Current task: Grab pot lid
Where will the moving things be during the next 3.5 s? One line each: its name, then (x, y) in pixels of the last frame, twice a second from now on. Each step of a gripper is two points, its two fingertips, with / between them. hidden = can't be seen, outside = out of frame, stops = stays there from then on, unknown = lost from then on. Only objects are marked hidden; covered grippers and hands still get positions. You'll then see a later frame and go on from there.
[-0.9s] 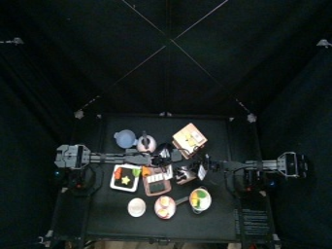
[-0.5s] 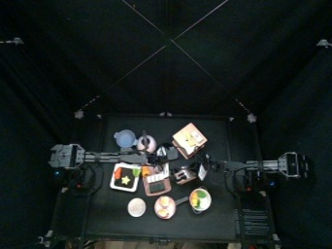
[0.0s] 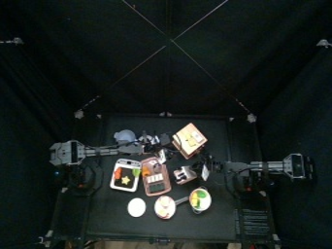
robot's left gripper: (173, 145)/(176, 156) (169, 144)/(173, 153) (166, 145)/(170, 153) stops

